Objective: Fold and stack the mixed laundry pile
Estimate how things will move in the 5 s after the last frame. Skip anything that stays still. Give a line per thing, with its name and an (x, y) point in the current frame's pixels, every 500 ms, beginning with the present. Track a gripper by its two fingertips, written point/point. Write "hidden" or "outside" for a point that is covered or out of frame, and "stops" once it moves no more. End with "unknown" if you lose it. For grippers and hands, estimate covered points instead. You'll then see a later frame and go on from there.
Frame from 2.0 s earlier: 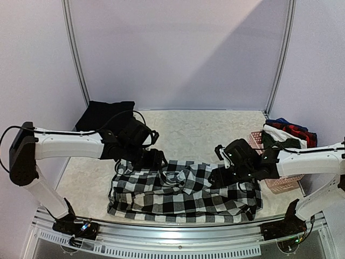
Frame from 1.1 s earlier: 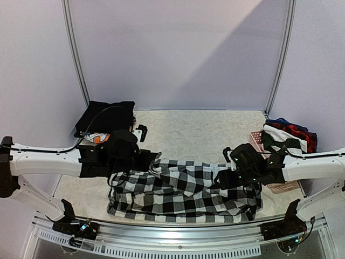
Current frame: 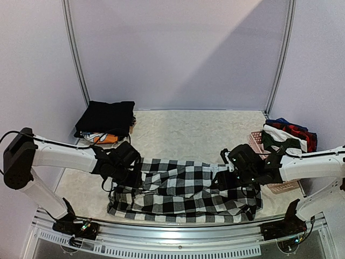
robot's left gripper: (131, 181)/(141, 183) (140, 181)/(141, 182) (138, 178)/(145, 179) (143, 179)/(143, 179) (144, 159)/(144, 159) (138, 156)/(138, 156) (130, 155)/(141, 158) (151, 163)/(155, 165) (192, 172)/(195, 173) (200, 182)/(202, 183) (196, 189)/(197, 190)
robot's right gripper: (213, 182)/(226, 180) (212, 183)/(225, 181) (212, 184)/(225, 181) (212, 184)/(225, 182) (213, 183)/(226, 181) (213, 181)/(226, 179) (210, 175)/(222, 173) (216, 172)/(224, 171) (217, 174)/(225, 173) (219, 168)/(225, 168) (228, 167)/(233, 167)

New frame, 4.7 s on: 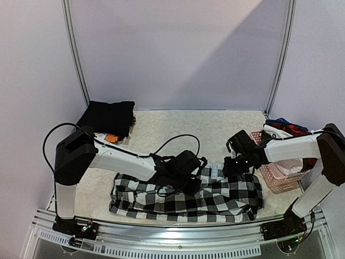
black and white checkered shirt: (185, 192) (183, 196) (183, 196) (182, 195) (180, 192) (172, 185) (170, 179) (182, 176) (190, 176) stops
robot's left gripper: (197, 187)/(199, 188) (194, 193)/(196, 194) (183, 170)/(190, 174) (173, 166)/(178, 169) (166, 167)/(170, 169) (156, 165)/(161, 166) (153, 166)/(158, 167) (160, 175)/(165, 175) (159, 183)/(168, 183) (159, 179)/(168, 183) (169, 194)/(179, 202)
robot's right gripper: (224, 169)/(229, 169) (228, 167)/(232, 167) (215, 158)/(221, 157) (199, 204)/(206, 201) (202, 209)/(209, 207) (197, 184)/(205, 183) (192, 158)/(199, 159) (195, 145)/(201, 146) (198, 143)/(204, 144) (198, 135)/(208, 135) (215, 160)/(225, 161)

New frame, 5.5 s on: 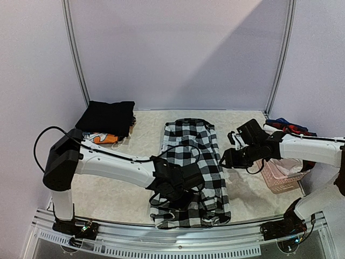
black and white checkered shirt: (190, 176) (190, 176) (190, 176) (190, 176) (190, 176) (190, 176) (191, 176) (191, 174) (191, 168) (190, 157) (190, 150)
robot's left gripper: (180, 196)/(188, 203) (176, 197)/(186, 205) (150, 194)/(165, 204) (138, 199)/(153, 208) (144, 207)/(157, 213) (150, 214)/(159, 218) (160, 219)/(160, 219) (162, 212)/(162, 212) (163, 193)/(163, 193) (160, 165)/(160, 165) (160, 144)/(160, 144)
robot's right gripper: (220, 164)/(230, 164) (218, 168)/(229, 168) (217, 197)/(230, 195) (226, 213)/(236, 212) (224, 215)/(227, 215) (225, 216)/(226, 216) (226, 216)/(226, 216) (224, 206)/(224, 206) (223, 182)/(223, 182) (222, 158)/(222, 158) (221, 136)/(221, 136)

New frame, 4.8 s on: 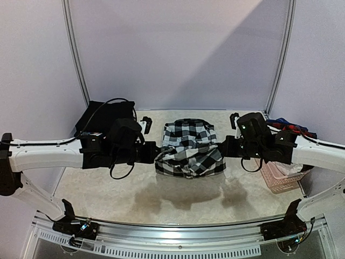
robot's left gripper: (159, 151)/(159, 151) (162, 144)/(162, 144) (162, 146)/(164, 146) (149, 136)/(166, 137) (161, 147)/(174, 151) (176, 160)/(186, 163) (178, 163)/(187, 166) (174, 160)/(187, 167) (169, 153)/(181, 160) (169, 160)/(179, 165) (163, 170)/(172, 174)
robot's right gripper: (221, 146)/(222, 146) (219, 137)/(219, 137) (216, 139)/(218, 139) (212, 120)/(225, 123) (195, 145)/(199, 145) (196, 156)/(198, 156) (197, 147)/(198, 147) (195, 137)/(196, 137) (202, 134)/(206, 134) (193, 162)/(196, 162) (198, 171)/(201, 171)

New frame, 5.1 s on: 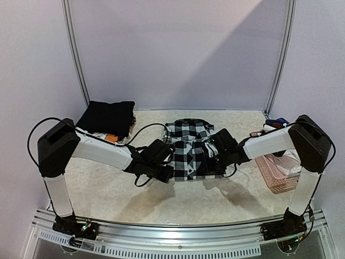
black and white checkered shirt: (190, 151) (190, 152) (190, 151) (190, 151) (190, 151) (190, 151) (190, 151) (190, 151) (190, 150) (189, 150) (184, 164)
robot's left gripper: (163, 171)/(171, 175) (157, 174)/(165, 177) (156, 165)/(167, 170) (159, 154)/(169, 158) (157, 159)/(167, 162) (166, 146)/(179, 160) (186, 167)/(187, 186) (186, 168)/(186, 183) (189, 167)/(189, 176) (186, 175)/(186, 176) (180, 194)/(180, 195)
robot's right gripper: (199, 171)/(202, 171) (215, 175)/(218, 175) (217, 154)/(220, 154) (215, 154)/(217, 154) (217, 153)/(219, 154) (217, 139)/(222, 139) (229, 149)/(234, 149) (233, 149)/(238, 150) (234, 152)/(239, 153) (233, 153)/(238, 154) (219, 157)/(223, 156)

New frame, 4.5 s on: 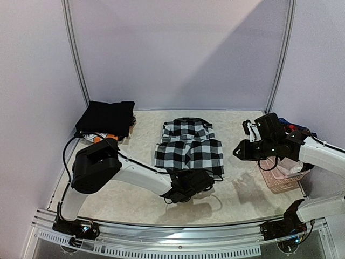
black and white checkered shirt: (189, 149) (184, 163) (179, 177) (178, 185) (181, 188) (185, 186) (189, 181) (192, 179) (193, 180) (197, 179) (198, 178)
robot's left gripper: (187, 175)/(187, 175) (180, 193)/(180, 193) (173, 208)/(173, 209) (170, 207)/(170, 208) (174, 199)/(174, 200) (177, 179)/(177, 179) (181, 172)/(181, 172) (191, 161)/(191, 161) (189, 162)/(189, 163) (195, 156)/(195, 157) (198, 154)/(198, 154)
robot's right gripper: (233, 153)/(238, 153) (220, 156)/(225, 156) (193, 171)/(196, 169) (183, 182)/(186, 180) (184, 202)/(186, 201) (188, 196)/(190, 194) (203, 187)/(207, 186) (207, 201)/(209, 200) (221, 187)/(224, 187) (238, 176)/(242, 176) (243, 175)/(246, 175)

